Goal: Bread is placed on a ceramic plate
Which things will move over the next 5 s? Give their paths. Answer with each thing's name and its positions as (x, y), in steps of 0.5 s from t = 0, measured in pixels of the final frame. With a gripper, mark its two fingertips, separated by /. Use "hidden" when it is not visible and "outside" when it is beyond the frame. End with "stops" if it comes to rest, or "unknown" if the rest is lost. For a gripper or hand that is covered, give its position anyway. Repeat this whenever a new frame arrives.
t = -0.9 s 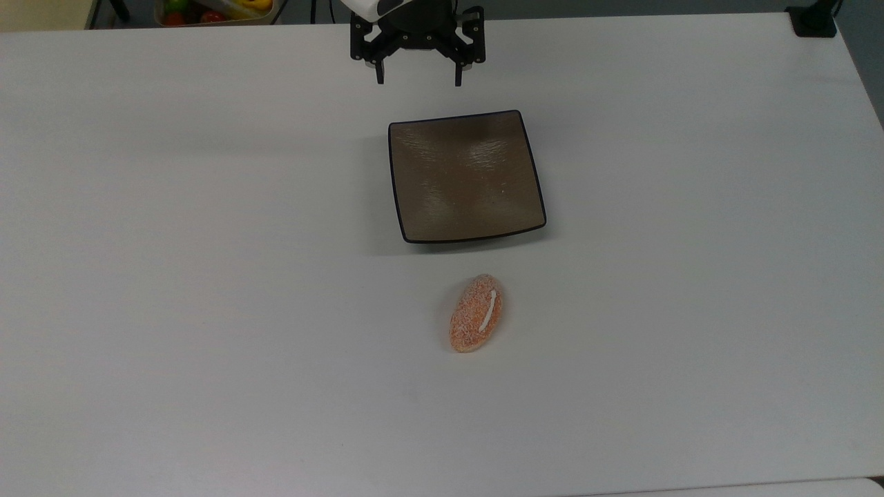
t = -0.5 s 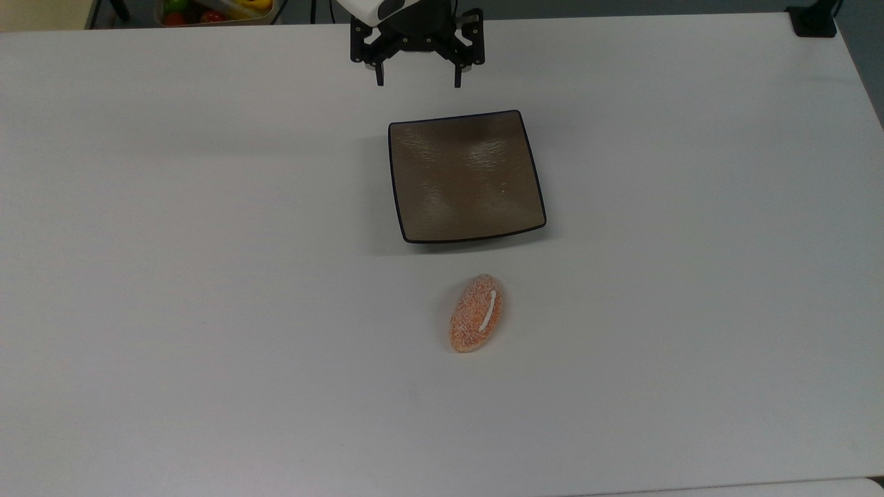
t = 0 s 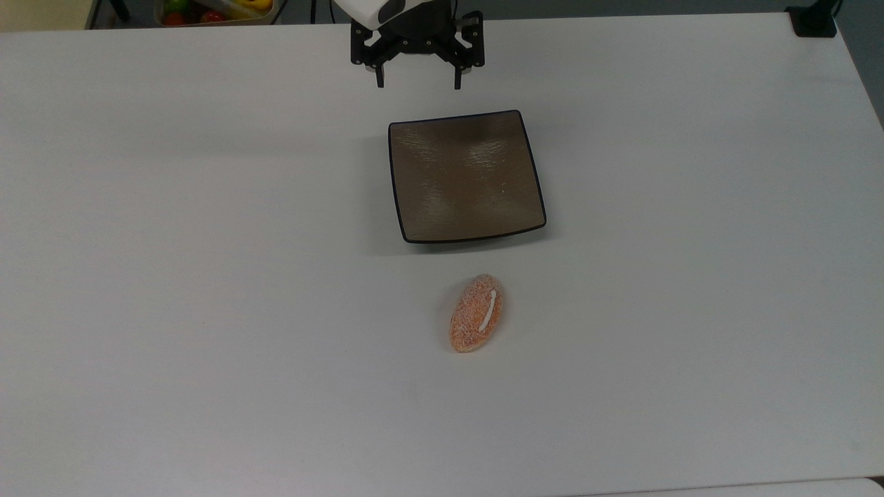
sesame bread roll: (477, 313) (477, 313) (477, 313) (477, 313) (477, 313) (477, 313) (476, 314) (464, 309) (448, 302) (452, 230) (473, 170)
gripper: (384, 82)/(454, 84) (388, 109)/(458, 115) (406, 169)/(472, 187) (420, 236)/(483, 258) (420, 271)/(480, 295) (432, 286)/(489, 312) (441, 297)/(497, 322) (460, 311)/(480, 320) (439, 308)/(460, 318) (443, 231)/(466, 239) (466, 168)/(491, 173)

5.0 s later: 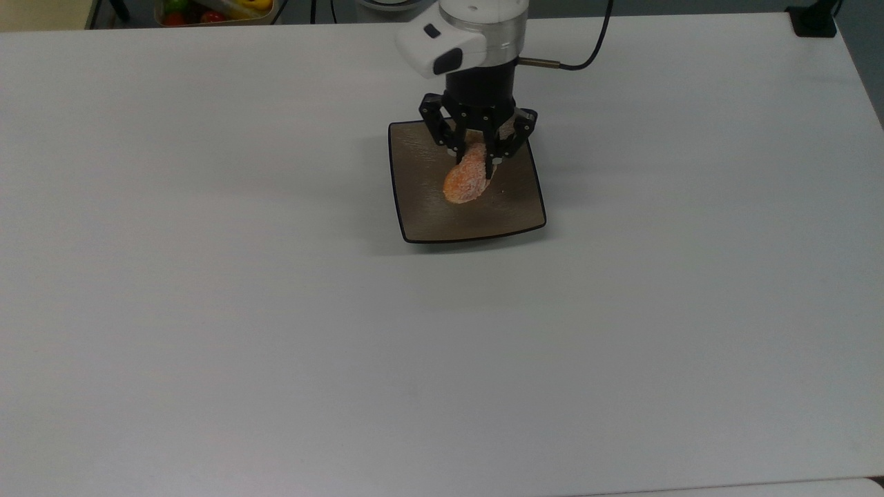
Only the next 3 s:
sesame bread roll: (471, 170) (484, 174) (459, 189) (448, 186) (441, 184) stops
gripper: (463, 169)/(488, 174) (481, 171)/(506, 176) (468, 166)/(528, 176) (467, 166)/(530, 176) (418, 97)/(485, 100) (353, 60)/(424, 65) (340, 59)/(410, 64)

